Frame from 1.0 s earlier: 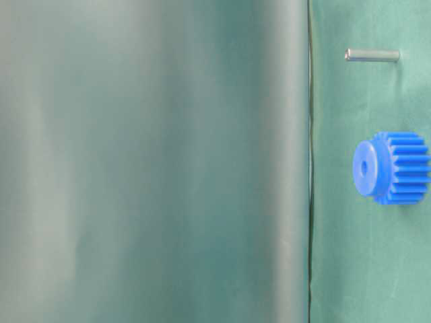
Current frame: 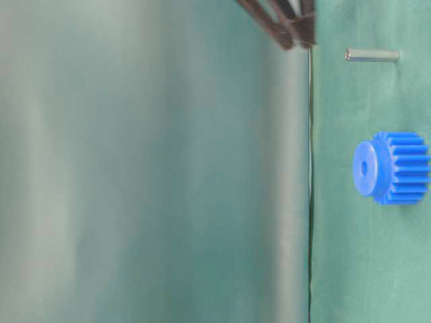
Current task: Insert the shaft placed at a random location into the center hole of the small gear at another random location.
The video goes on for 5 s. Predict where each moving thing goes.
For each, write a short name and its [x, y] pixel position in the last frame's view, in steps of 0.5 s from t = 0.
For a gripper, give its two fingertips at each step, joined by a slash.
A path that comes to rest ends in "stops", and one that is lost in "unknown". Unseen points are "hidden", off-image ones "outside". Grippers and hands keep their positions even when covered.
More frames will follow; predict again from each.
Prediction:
silver metal shaft: [372, 55] [371, 56] [370, 56] [361, 59] [325, 69] [313, 127] [317, 165] [348, 166] [352, 166] hidden hidden
black robot gripper: [309, 45]/[288, 47] [322, 52]/[307, 51] [334, 60]/[325, 56] [336, 68]/[332, 62] [299, 79]/[295, 73] [287, 137]/[283, 131] [291, 176]/[287, 170] [322, 178]/[319, 172] [328, 178]/[324, 172] [360, 181]/[356, 174] [364, 183]/[353, 175]

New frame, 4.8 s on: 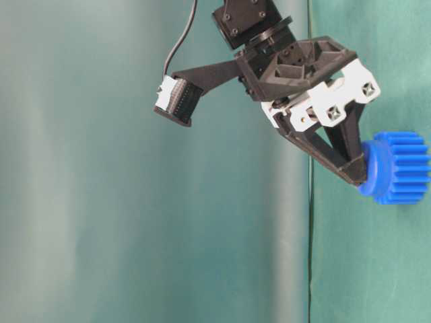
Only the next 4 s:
black robot gripper: [362, 182]/[358, 176] [368, 185]/[345, 175] [326, 158]/[302, 151] [265, 118]/[247, 116] [204, 77]/[193, 82] [186, 18]/[180, 34] [186, 13]/[179, 30] stops

